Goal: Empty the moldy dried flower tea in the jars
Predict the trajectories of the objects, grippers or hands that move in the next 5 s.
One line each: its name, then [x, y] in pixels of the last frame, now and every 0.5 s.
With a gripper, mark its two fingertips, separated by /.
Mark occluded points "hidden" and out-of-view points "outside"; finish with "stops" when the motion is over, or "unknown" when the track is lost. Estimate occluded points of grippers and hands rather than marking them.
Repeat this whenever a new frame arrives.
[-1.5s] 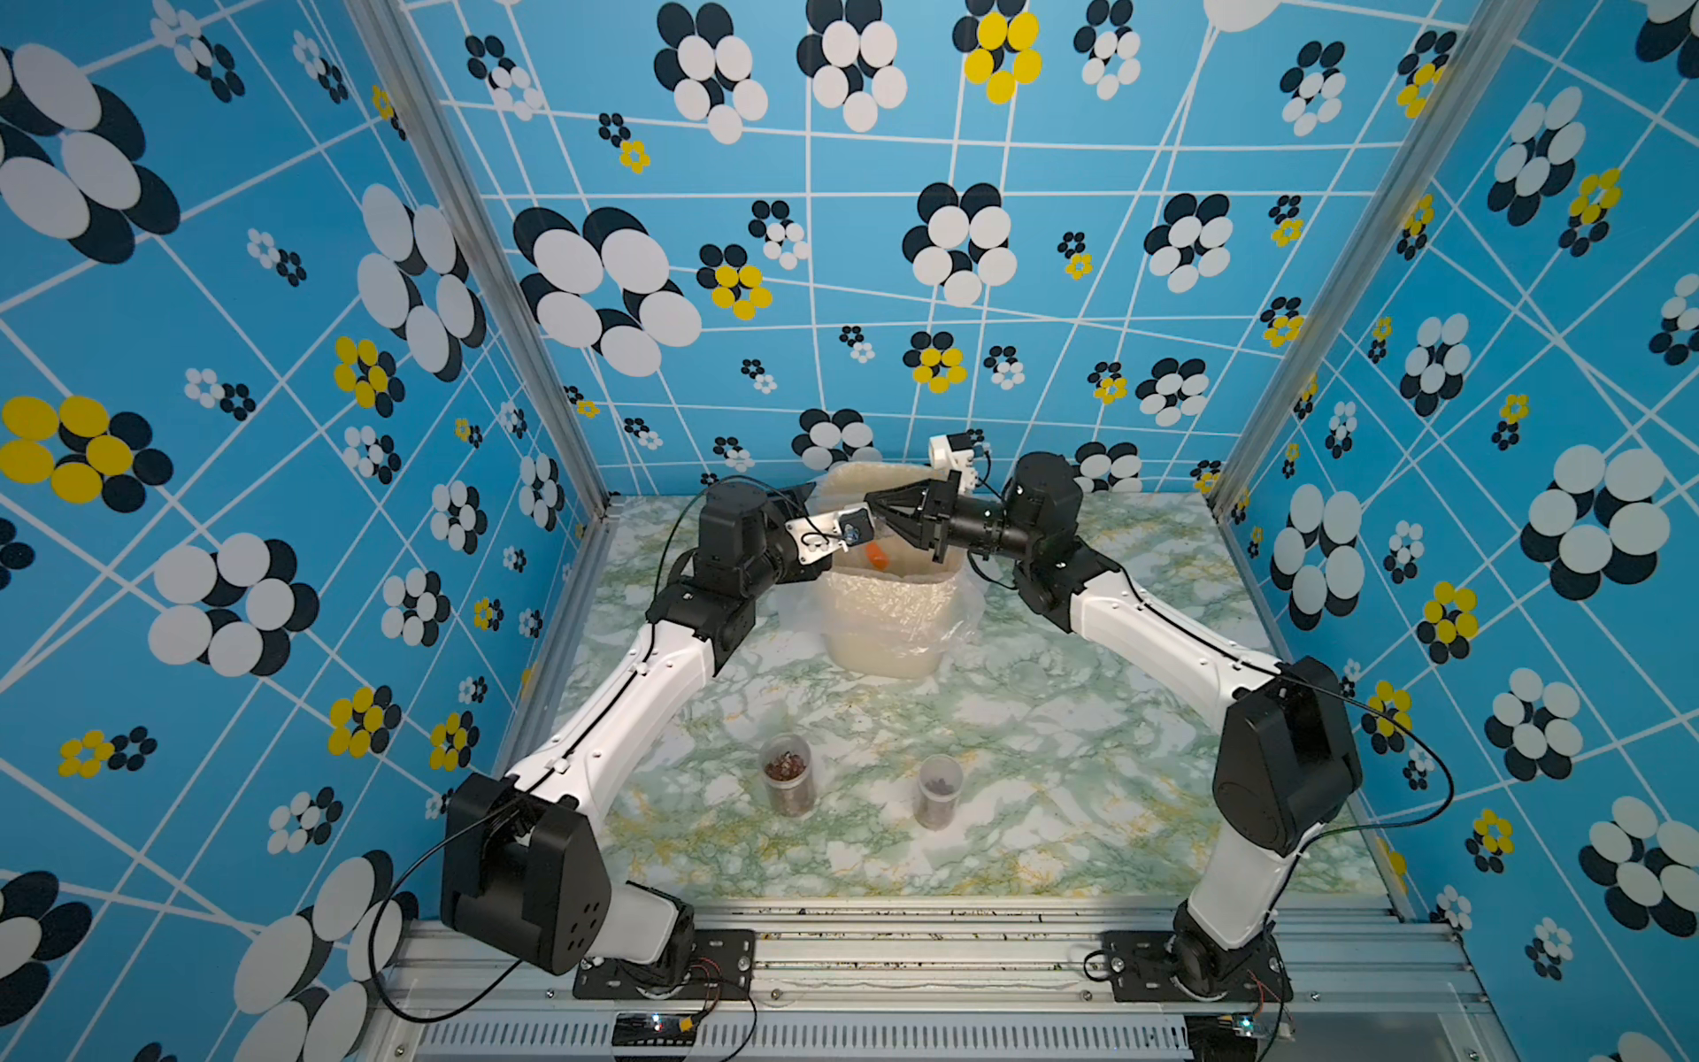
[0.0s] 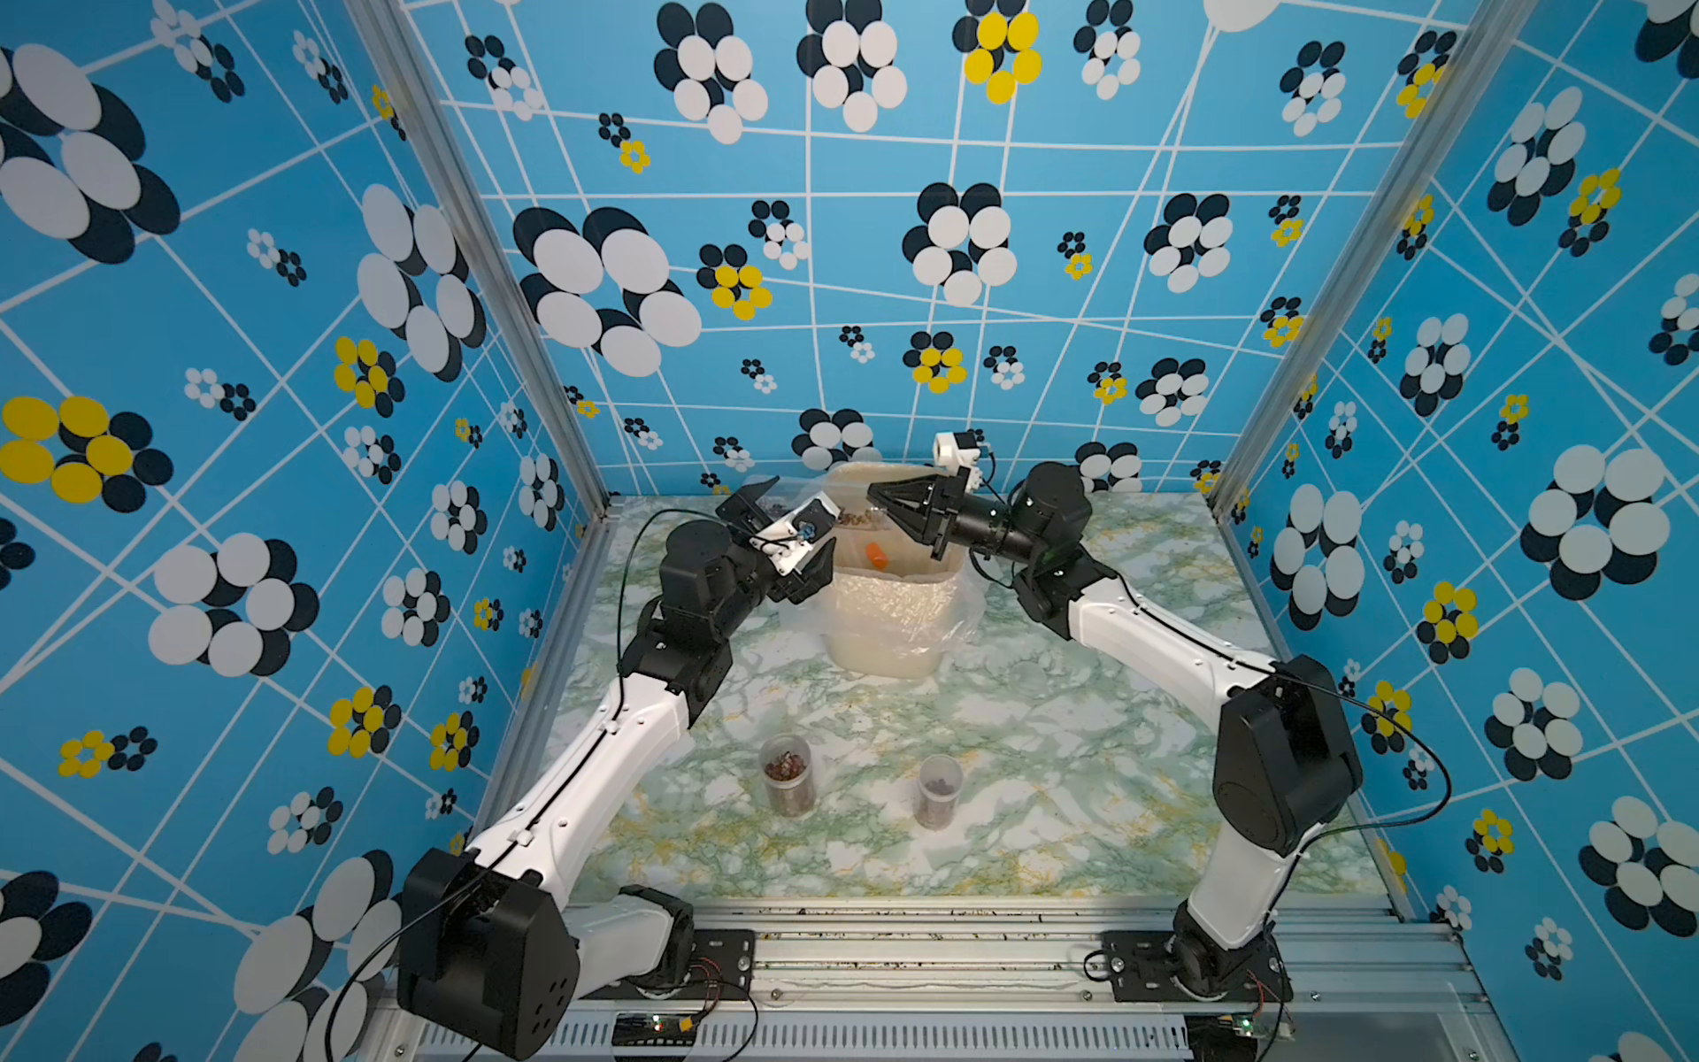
clear plastic tea jar: [820, 507] [824, 493] [829, 479] [830, 472] [820, 486] [819, 487] [822, 486] [826, 493] [832, 505] [842, 514] [851, 521]
robot's left gripper: [780, 479]/[832, 537] [725, 471]/[800, 504] [705, 483]/[747, 450] [744, 492]/[753, 439] [767, 482]/[770, 439] [777, 461]/[777, 433] [777, 458]/[778, 431] [773, 450]/[784, 426] [782, 461]/[799, 441] [794, 458]/[817, 444] [814, 451]/[848, 449]
robot's right gripper: [870, 489]/[870, 491] [887, 469]/[886, 471] [889, 465]/[888, 468] [888, 463]/[888, 465] [871, 478]/[870, 481] [870, 479]/[869, 481] [875, 473]/[871, 489] [936, 467]/[934, 490] [957, 500]/[978, 522] [972, 538]/[1009, 555] [975, 547]/[1016, 563]

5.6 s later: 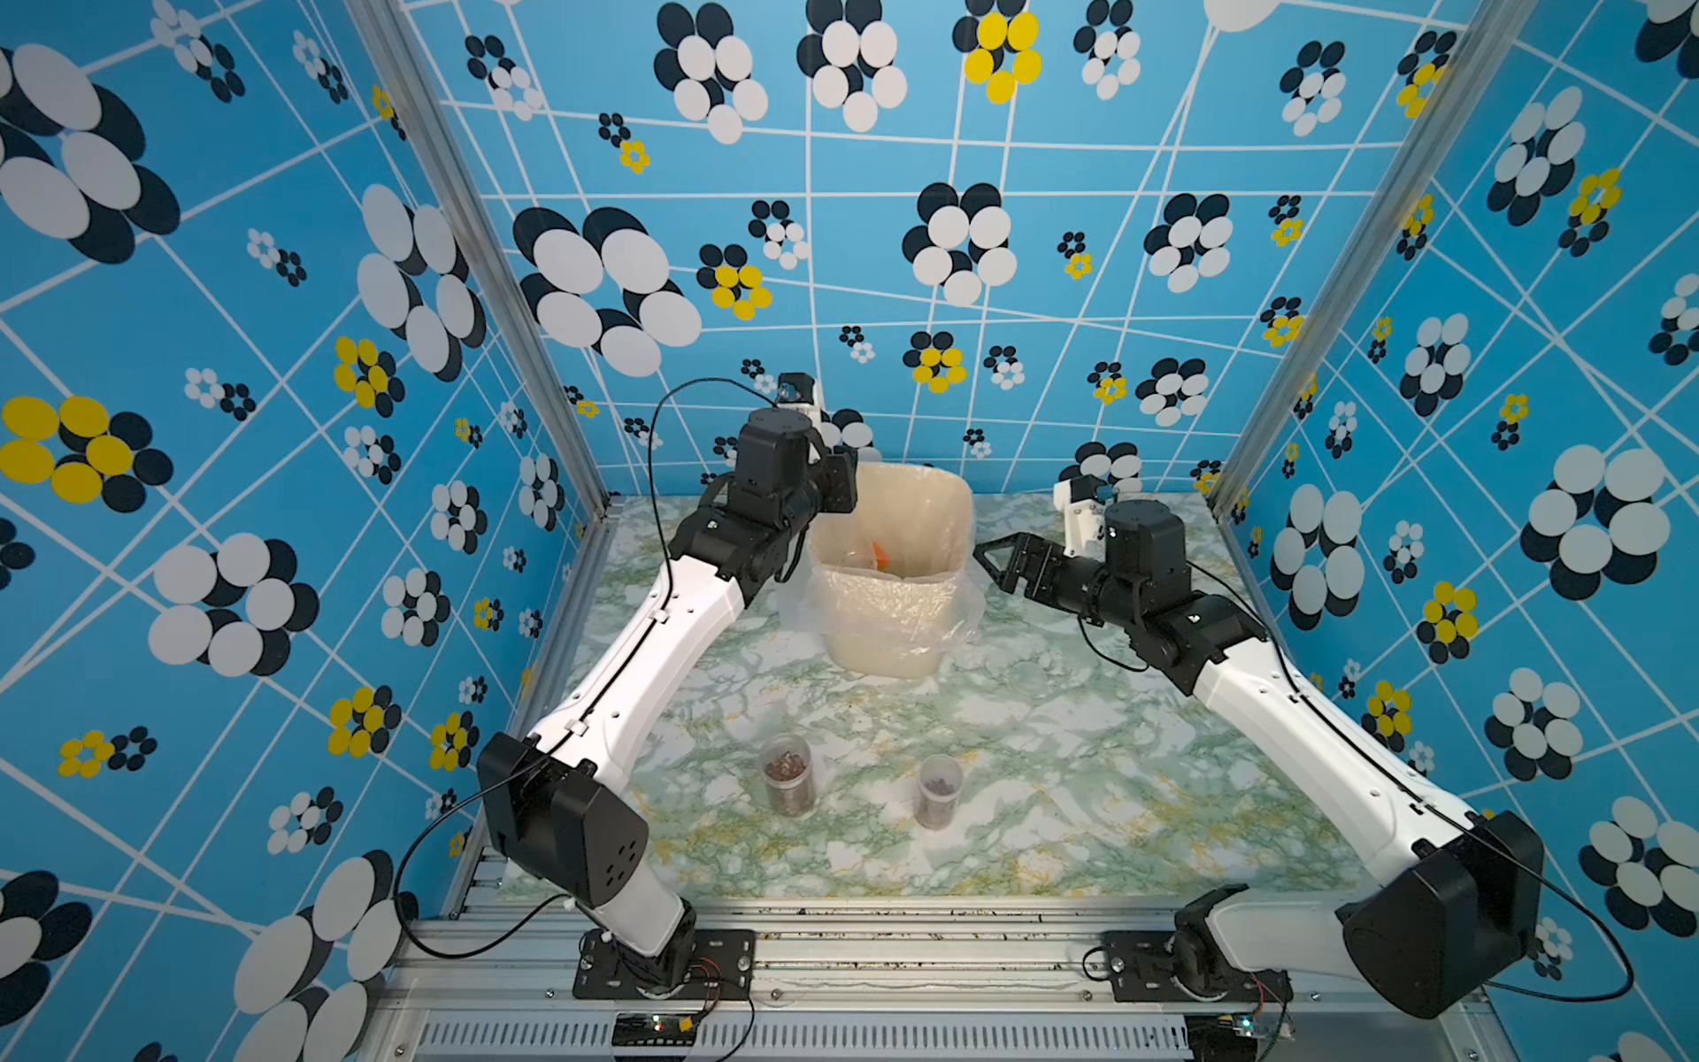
clear plastic tea jar: [852, 520] [858, 517] [860, 515] [858, 514] [847, 504] [847, 478] [853, 473] [857, 470] [859, 469] [860, 467] [875, 461]
robot's left gripper: [819, 451]/[854, 451] [834, 450]/[867, 450] [850, 450]/[885, 454] [842, 452]/[875, 451] [802, 446]/[827, 432] [794, 439]/[802, 415] [800, 438]/[804, 412] [803, 437]/[805, 411] [805, 435]/[807, 409] [805, 446]/[810, 404] [771, 457]/[806, 418]
robot's right gripper: [977, 551]/[1019, 566] [979, 555]/[1022, 569] [979, 555]/[1023, 569] [977, 556]/[1021, 570] [974, 550]/[1014, 566] [952, 494]/[973, 524] [920, 481]/[934, 517] [896, 464]/[905, 494] stops

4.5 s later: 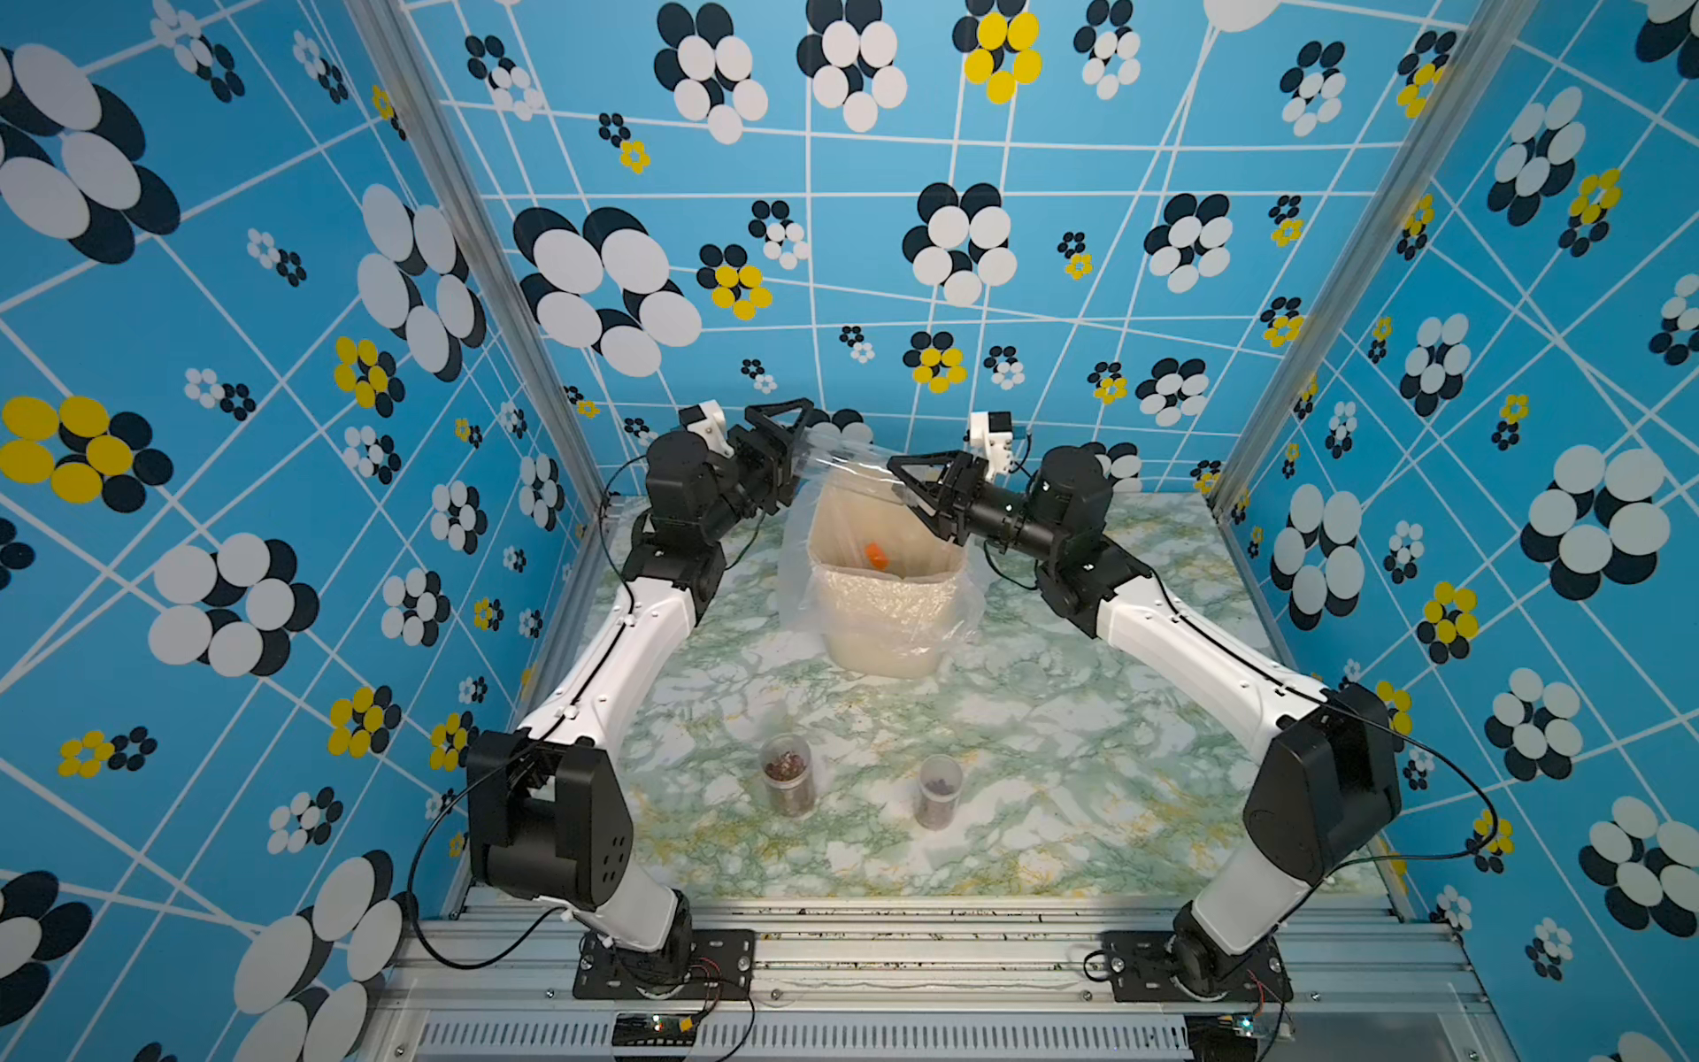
clear plastic tea jar: [860, 467] [875, 461] [912, 460] [992, 492] [1057, 523] [1049, 576] [1041, 595] stops
robot's left gripper: [805, 446]/[810, 404] [771, 457]/[806, 418] [750, 454]/[817, 453] [766, 509]/[831, 518] [776, 528]/[837, 538] [803, 555]/[862, 574] [806, 573]/[865, 594] [805, 582]/[864, 604] [804, 579]/[863, 601] [802, 580]/[861, 602] [813, 587]/[869, 615]
robot's right gripper: [890, 463]/[894, 484] [897, 469]/[902, 489] [959, 463]/[970, 479] [1025, 479]/[1056, 486] [1054, 505]/[1095, 505] [1040, 559]/[1077, 551] [1035, 574]/[1071, 565] [1030, 586]/[1064, 577] [1030, 585]/[1064, 577] [1017, 580]/[1073, 568] [1017, 545]/[1083, 531]

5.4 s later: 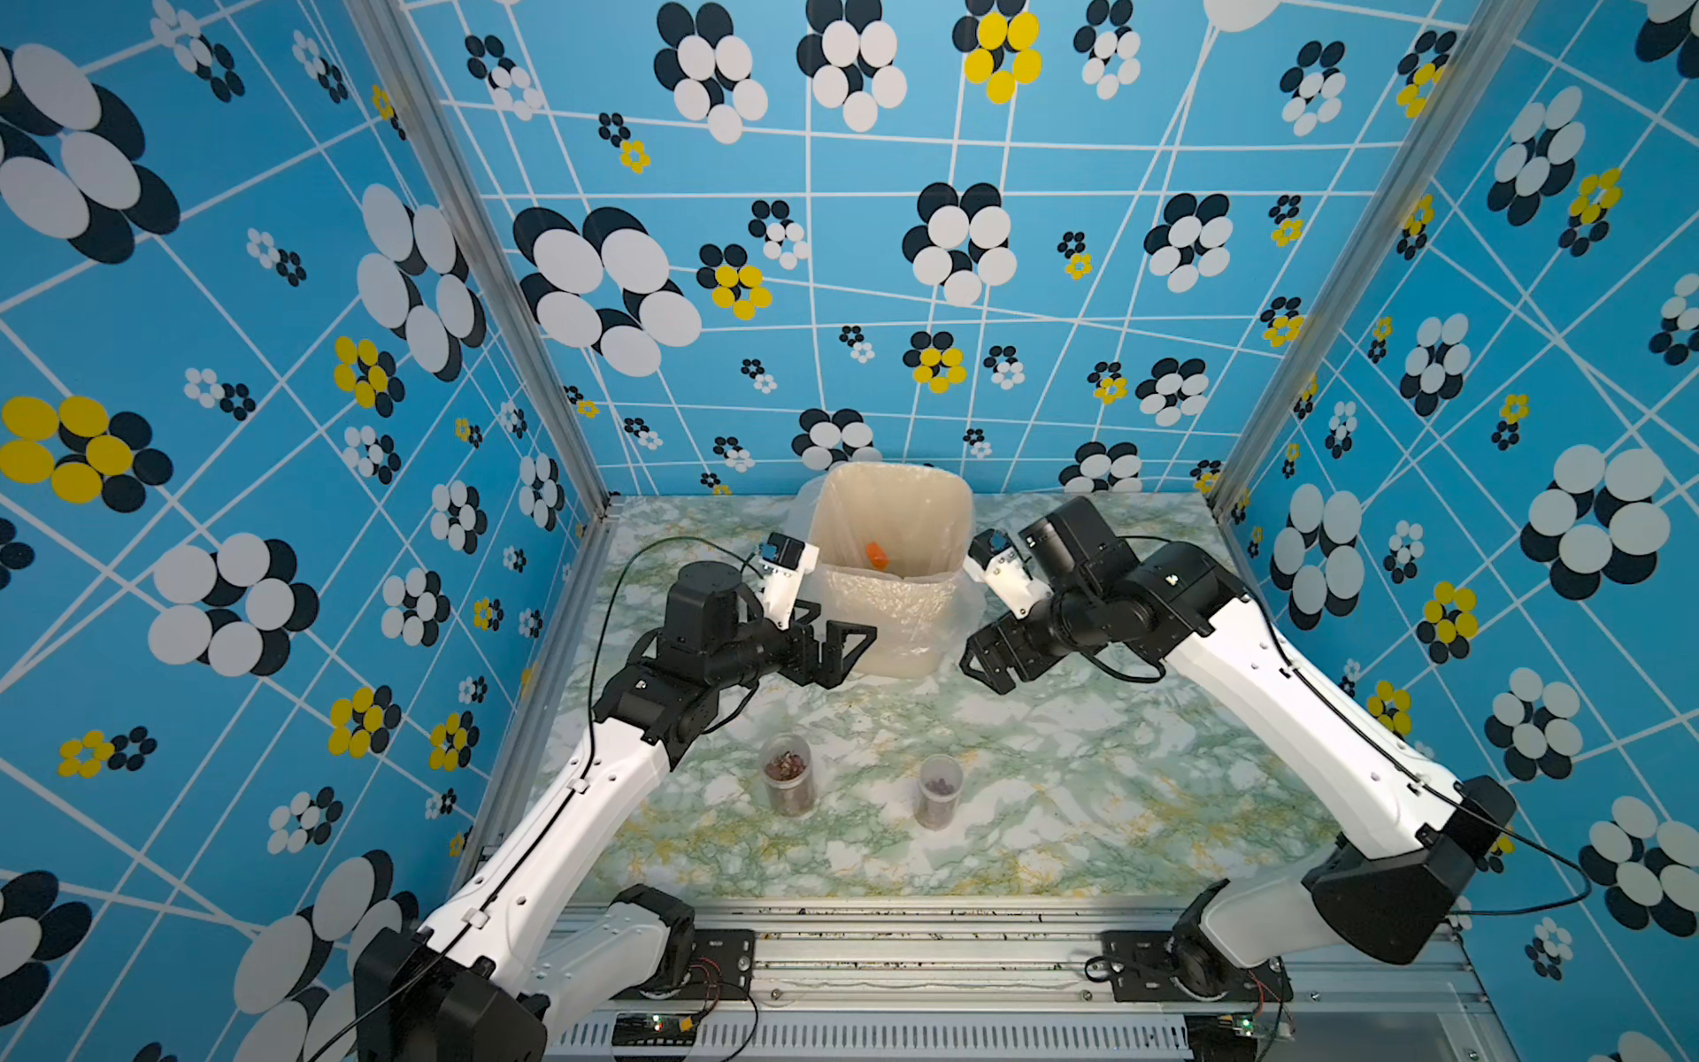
clear jar of red dried flowers: [937, 791] [937, 791] [937, 791] [934, 791] [933, 747] [932, 703] [925, 691] [919, 693] [916, 691] [888, 665] [850, 636]
clear jar lid: [940, 775] [940, 775] hidden hidden hidden [964, 669] [957, 674] [949, 675] [945, 672] [913, 644] [864, 608]
robot's left gripper: [824, 607]/[875, 632] [799, 618]/[851, 625] [790, 613]/[843, 619] [788, 612]/[841, 618] [797, 599]/[848, 617] [881, 629]/[915, 687] [907, 667]/[927, 736] [921, 683]/[932, 742] [920, 684]/[930, 725] [892, 662]/[910, 699] [832, 611]/[859, 635]
robot's right gripper: [964, 667]/[1017, 631] [921, 763]/[961, 711] [924, 810]/[959, 763] [930, 800]/[953, 768] [921, 746]/[946, 716] [937, 687]/[963, 664] [938, 696]/[959, 674] [929, 698]/[948, 678] [926, 696]/[945, 677] [943, 643]/[982, 627] [924, 594]/[964, 603]

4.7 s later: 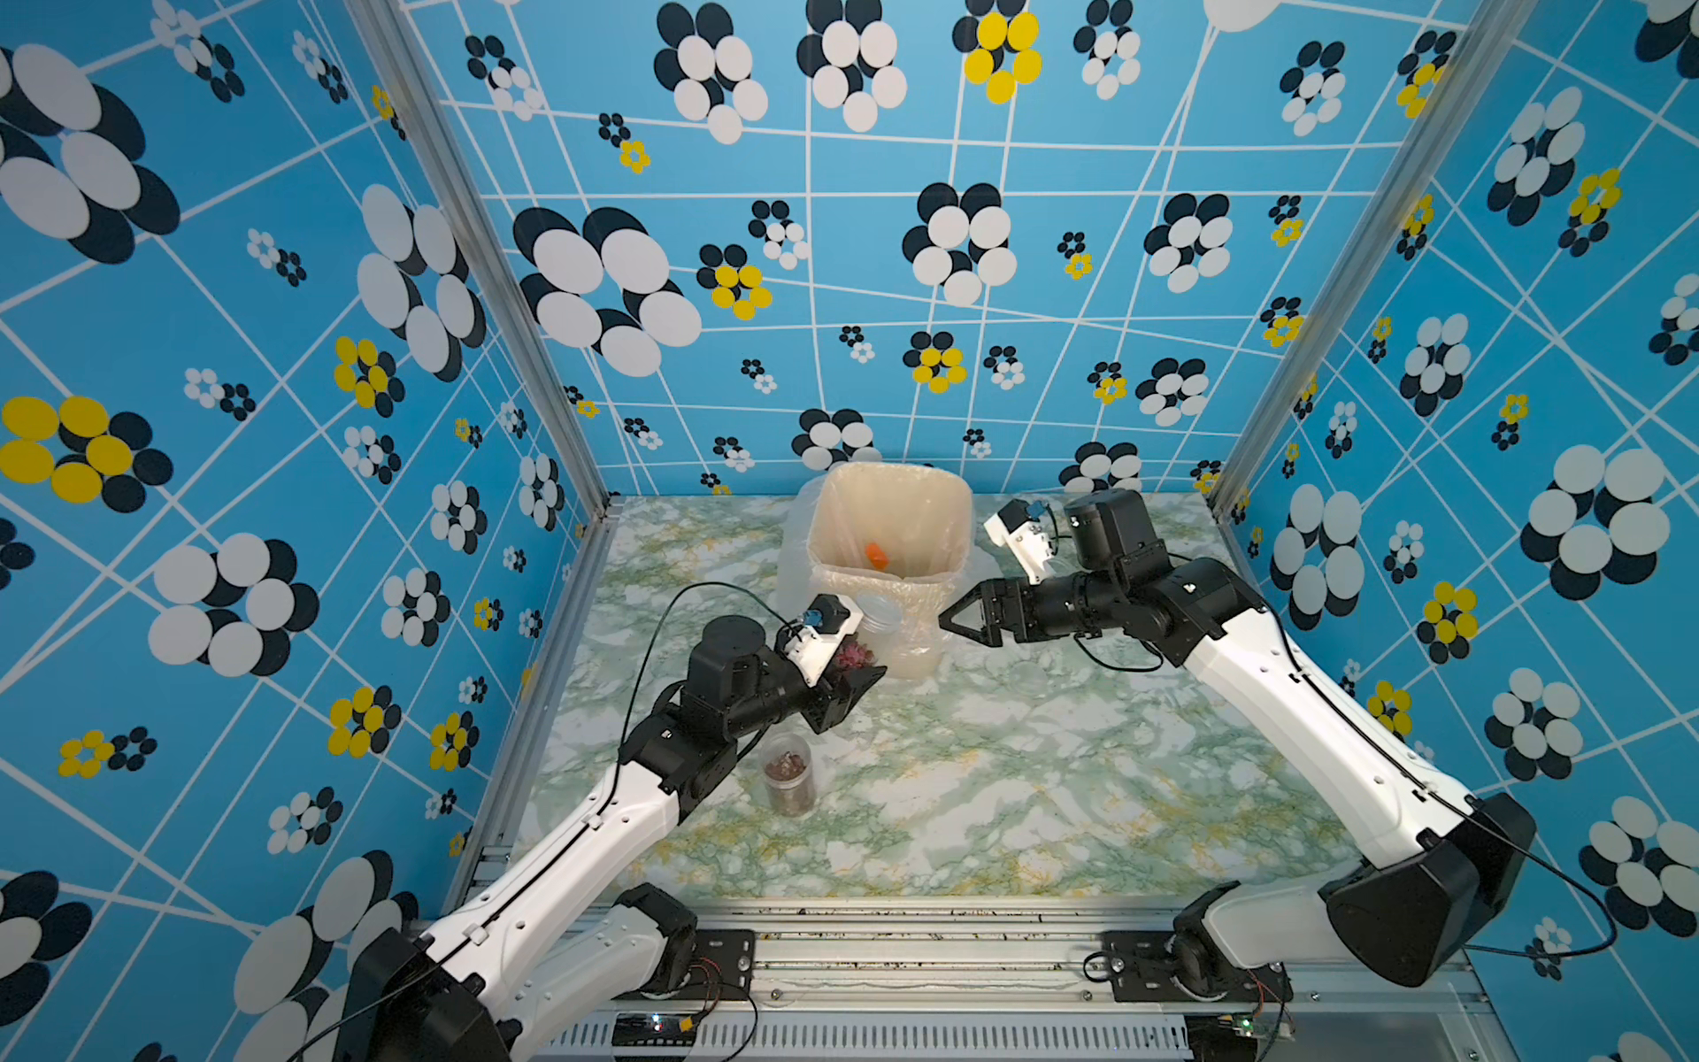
clear jar of red dried flowers: [857, 645] [844, 631] [831, 616] [828, 616] [875, 640] [881, 643] [881, 643] [883, 643] [888, 645] [889, 645] [873, 629]
clear jar lid: [876, 619] [857, 602] [837, 585] [834, 584] [896, 617] [908, 621] [908, 621] [909, 621] [912, 621] [913, 619] [895, 600]
robot's left gripper: [860, 637]/[884, 667] [833, 610]/[861, 634] [834, 611]/[861, 635] [834, 613]/[861, 637] [868, 630]/[888, 666] [880, 632]/[897, 670] [879, 631]/[896, 670] [881, 630]/[897, 669] [883, 646]/[900, 682] [895, 656]/[900, 687] [879, 633]/[891, 666]
robot's right gripper: [941, 621]/[983, 618] [922, 579]/[962, 592] [918, 543]/[956, 559] [915, 526]/[952, 543] [969, 549]/[1010, 544] [929, 614]/[966, 609] [905, 625]/[937, 623] [899, 633]/[928, 630] [900, 638]/[921, 630] [901, 637]/[909, 610] [903, 633]/[922, 603]

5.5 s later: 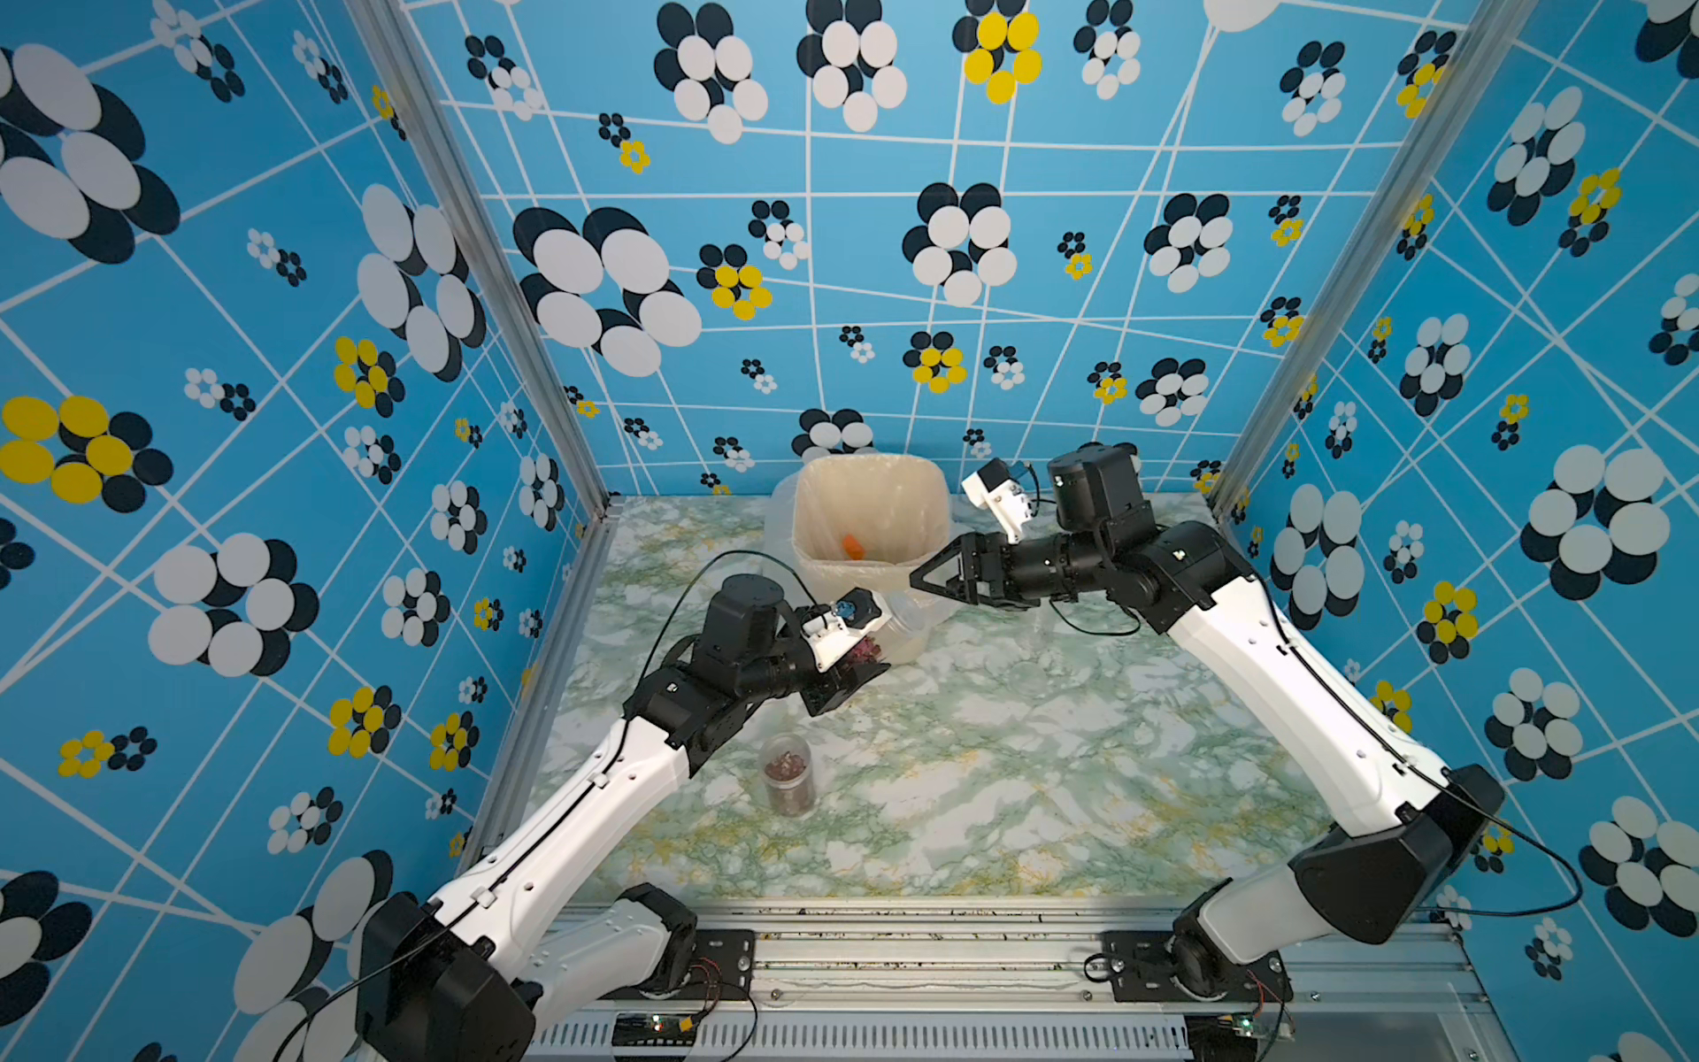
clear jar lid: [895, 611] [900, 616] [903, 616] [916, 624] [918, 619] [916, 619] [912, 618] [908, 616] [938, 624] [956, 653] [974, 681]
robot's left gripper: [869, 626]/[888, 663] [867, 631]/[885, 668] [867, 633]/[885, 670] [890, 655]/[901, 689] [894, 661]/[900, 687] [889, 655]/[899, 683] [888, 655]/[899, 688] [876, 643]/[891, 677] stops
robot's right gripper: [912, 581]/[947, 588] [891, 605]/[925, 614] [890, 621]/[914, 626] [906, 640]/[920, 618] [909, 636]/[911, 601] [907, 636]/[911, 602] [907, 638]/[913, 606] [905, 632]/[913, 604] [927, 635]/[940, 609] [953, 665]/[971, 642] [973, 699]/[998, 685]

